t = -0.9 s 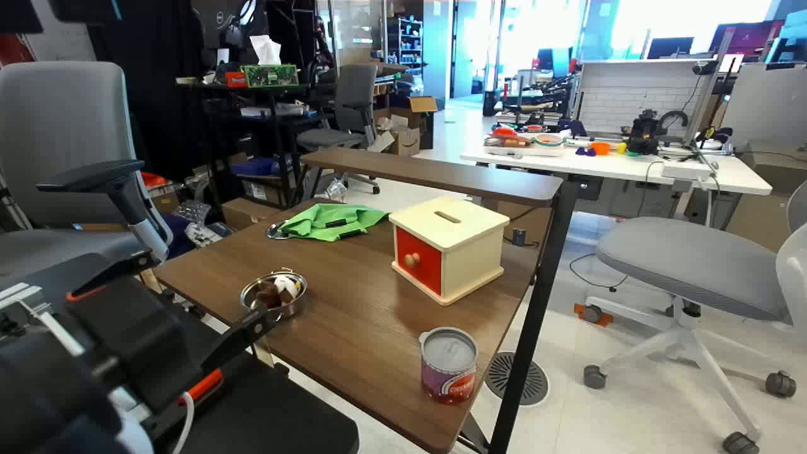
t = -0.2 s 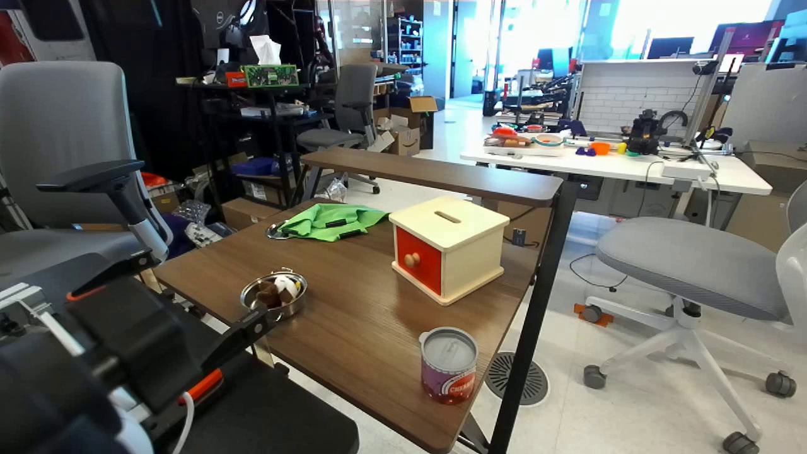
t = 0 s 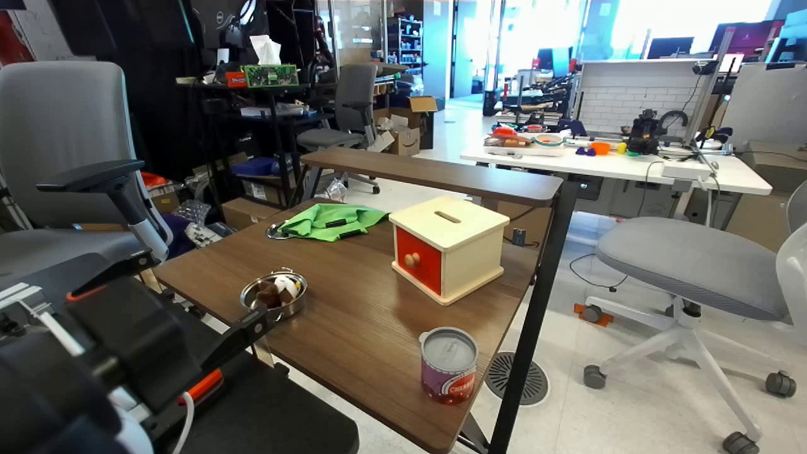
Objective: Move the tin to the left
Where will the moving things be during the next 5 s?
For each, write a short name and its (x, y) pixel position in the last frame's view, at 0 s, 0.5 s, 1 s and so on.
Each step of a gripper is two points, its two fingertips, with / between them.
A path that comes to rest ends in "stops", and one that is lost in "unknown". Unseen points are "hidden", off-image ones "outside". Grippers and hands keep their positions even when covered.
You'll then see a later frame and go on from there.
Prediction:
red and purple tin can: (448, 366) (448, 366) (448, 366) (448, 366) (448, 366) (448, 366) (448, 366) (448, 363) (447, 353) stops
gripper: (168, 43)/(98, 52) (278, 123)/(207, 115) (367, 214)/(298, 189) (446, 294)/(371, 258) (495, 367)/(419, 316) (486, 382)/(425, 330) (475, 389)/(434, 333) (473, 388)/(439, 332) (466, 379)/(434, 325) (459, 369)/(430, 316) (459, 367)/(429, 315)

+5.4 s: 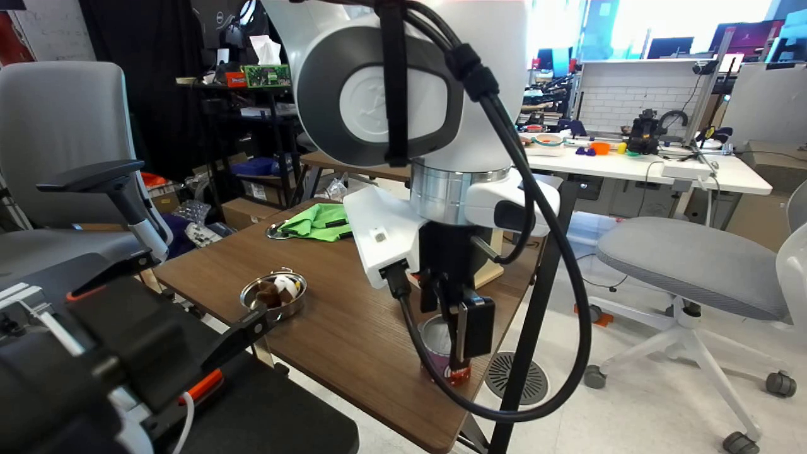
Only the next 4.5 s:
red and purple tin can: (446, 349) (446, 349) (447, 349) (445, 345) (408, 298) (371, 251) (344, 221) (342, 235) (340, 249) (339, 256)
gripper: (458, 368)/(429, 315) (467, 366)/(437, 315) (464, 378)/(438, 329) (462, 373)/(441, 335) (443, 327)/(419, 295) (396, 251)/(375, 227) (349, 225)/(331, 206) (335, 228)/(321, 211) (344, 254)/(332, 235) (351, 265)/(340, 247)

